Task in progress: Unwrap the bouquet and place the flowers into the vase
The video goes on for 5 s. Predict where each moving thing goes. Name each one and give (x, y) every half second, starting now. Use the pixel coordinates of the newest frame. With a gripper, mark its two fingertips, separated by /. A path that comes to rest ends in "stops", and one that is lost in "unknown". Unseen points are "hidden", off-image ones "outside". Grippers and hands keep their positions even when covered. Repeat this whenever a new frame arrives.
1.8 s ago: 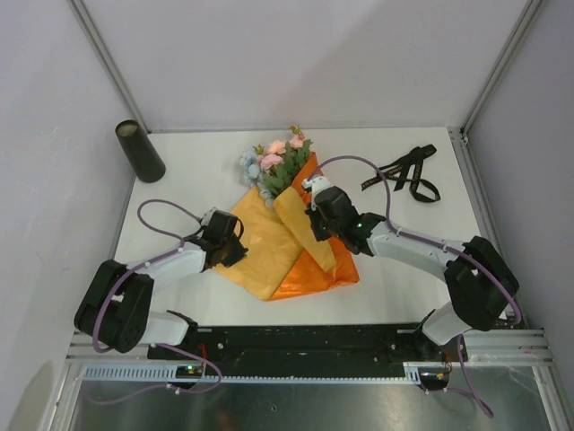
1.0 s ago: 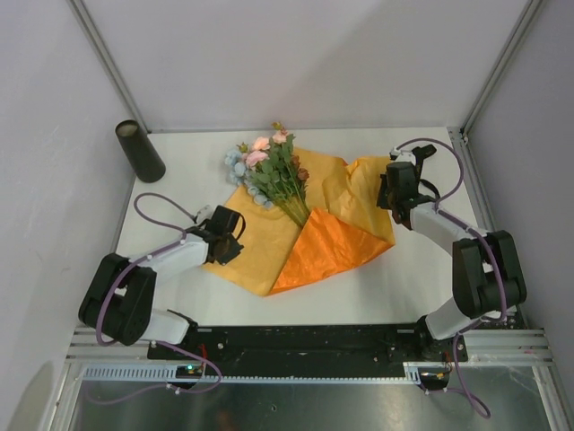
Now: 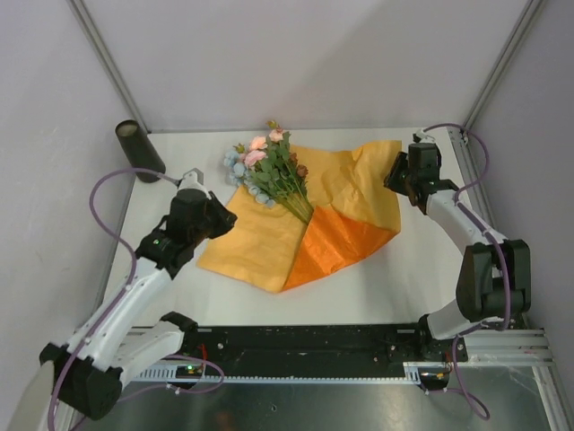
robot's left gripper: (232, 217)/(234, 216) (219, 216)/(241, 215) (214, 218)/(243, 218) (207, 217)/(236, 217) (204, 218)/(235, 217) (205, 218)/(235, 217) (204, 218)/(234, 217) (206, 220)/(236, 219) (211, 222)/(240, 221) stops
robot's right gripper: (385, 180)/(392, 183) (361, 174)/(370, 176) (362, 158)/(376, 159) (339, 182)/(343, 182) (355, 201)/(359, 201) (359, 207)/(365, 209) (337, 206)/(342, 206) (335, 221)/(340, 220) (358, 255)/(365, 256) (355, 215)/(363, 216) (337, 192)/(343, 193)

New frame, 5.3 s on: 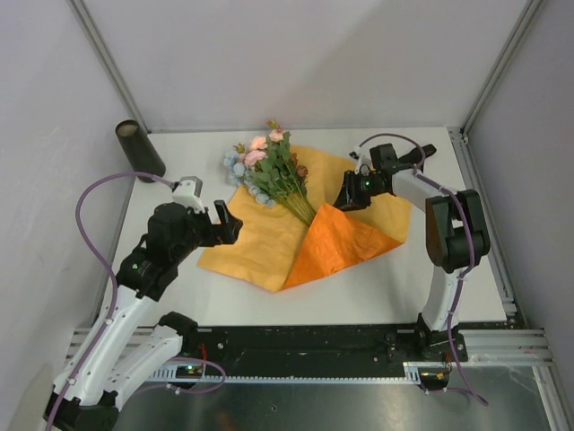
orange wrapping paper: (305, 219) (305, 219) (307, 219) (306, 220) (306, 220) (307, 221) (313, 226) (316, 233) stops
robot's right gripper: (333, 209)/(337, 210) (336, 226)/(341, 225) (356, 249)/(363, 250) (347, 214)/(356, 215) (324, 202)/(331, 202) (334, 226)/(341, 225) (346, 267)/(353, 266) (357, 285)/(366, 284) (363, 289)/(371, 290) (353, 264)/(362, 264) (317, 216)/(321, 215)

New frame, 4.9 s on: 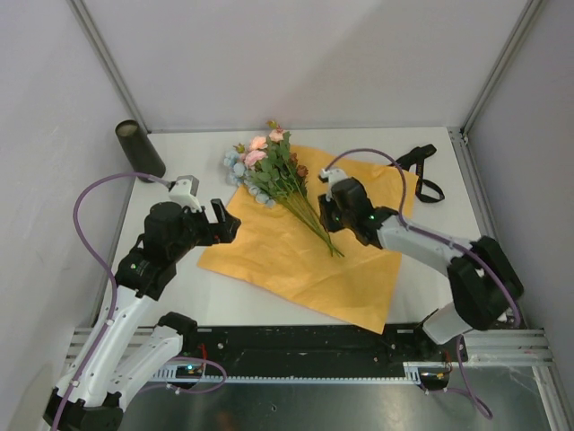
peach rose stem: (285, 180) (285, 180) (285, 180) (285, 180) (285, 180) (285, 180) (285, 180) (285, 178) (286, 173) (287, 162) (280, 157)
robot's left gripper: (209, 221)/(238, 220) (207, 221)/(236, 219) (206, 221)/(235, 218) (205, 221)/(234, 218) (205, 221)/(234, 218) (205, 221)/(234, 218) (205, 221)/(233, 218) (205, 221)/(234, 218) (206, 221)/(234, 218) (217, 219)/(243, 214) (236, 193)/(254, 188)
robot's right gripper: (321, 220)/(325, 219) (299, 209)/(302, 207) (295, 211)/(299, 208) (295, 211)/(299, 209) (296, 206)/(300, 204) (302, 206)/(306, 204) (303, 212)/(307, 210) (303, 210)/(303, 210) (297, 201)/(297, 201) (296, 187)/(296, 187) (293, 200)/(293, 200)

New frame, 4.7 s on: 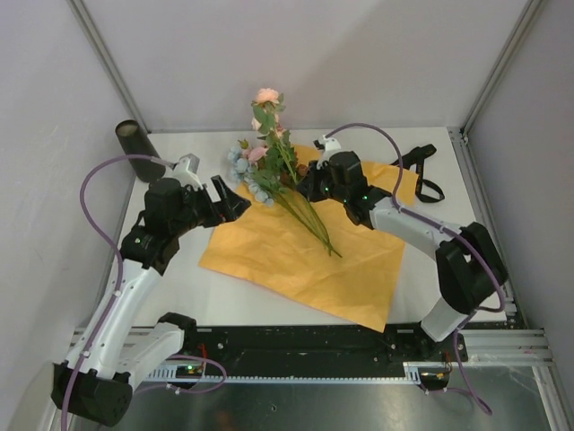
peach rose stem: (287, 154) (274, 159) (260, 163) (251, 154) (242, 145) (205, 120) (120, 69) (87, 53) (95, 61) (101, 67) (127, 86)
robot's left gripper: (225, 207)/(249, 202) (246, 182)/(260, 179) (263, 180)/(266, 180) (266, 183)/(269, 182) (266, 184)/(266, 184) (210, 128)/(210, 128) (103, 53)/(103, 53) (99, 60)/(99, 60) (85, 52)/(85, 52) (103, 74)/(103, 74) (106, 106)/(128, 99)
robot's right gripper: (297, 187)/(297, 187) (285, 206)/(285, 206) (273, 215)/(273, 215) (273, 218)/(273, 218) (267, 225)/(273, 220) (273, 233)/(291, 219) (292, 233)/(311, 214) (298, 228)/(318, 210) (299, 227)/(317, 210) (302, 225)/(320, 209) (305, 224)/(323, 208)

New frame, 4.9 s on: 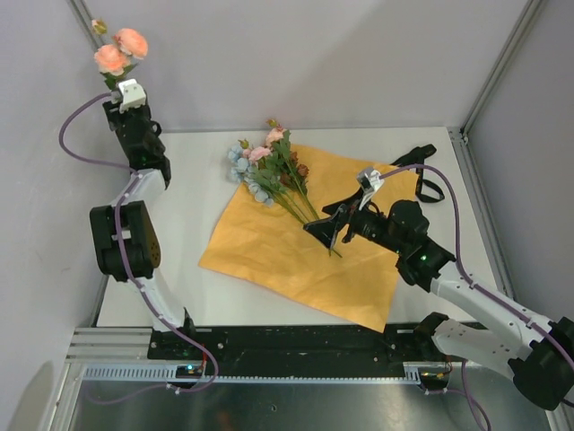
pink rose stem: (284, 188) (284, 188) (284, 188) (284, 188) (285, 188) (285, 188) (285, 188) (285, 188) (285, 187) (281, 178) (271, 166)
robot's left gripper: (106, 102)/(126, 95) (121, 119)/(155, 106) (185, 174)/(212, 168) (214, 213)/(236, 209) stops
robot's right gripper: (305, 224)/(322, 208) (312, 214)/(335, 209) (310, 209)/(319, 207) (307, 207)/(311, 206) (304, 214)/(308, 212) (302, 215)/(307, 213) (300, 213)/(304, 211) (300, 212)/(306, 210) (302, 214)/(302, 214) (297, 200)/(297, 200) (290, 199)/(290, 199)

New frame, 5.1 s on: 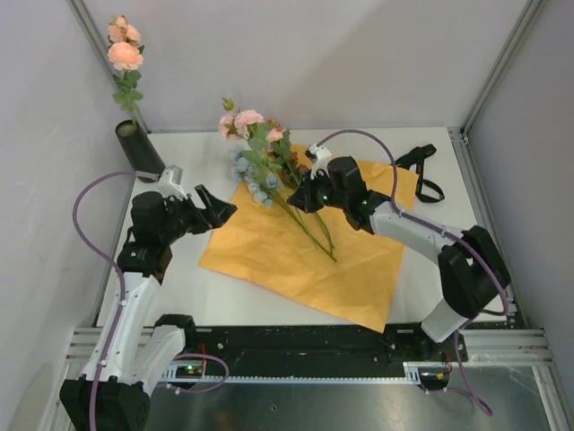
pink rose stem: (269, 164) (247, 170) (237, 173) (198, 141) (75, 74) (82, 61) (95, 70) (103, 93) (112, 117) (112, 127) (114, 126)
robot's left gripper: (214, 212)/(235, 207) (247, 203)/(262, 203) (262, 192)/(262, 192) (235, 173)/(235, 173) (114, 100)/(114, 100) (95, 76)/(95, 76) (97, 71)/(97, 71) (109, 83)/(112, 82) (121, 118)/(143, 111) (124, 138)/(153, 124) (181, 186)/(204, 176)
robot's right gripper: (289, 200)/(289, 200) (272, 220)/(272, 220) (271, 228)/(272, 228) (275, 233)/(288, 218) (303, 232)/(319, 214) (304, 232)/(322, 214) (304, 231)/(322, 214) (305, 229)/(322, 213) (308, 226)/(326, 212) (309, 222)/(328, 212) (318, 211)/(337, 209)

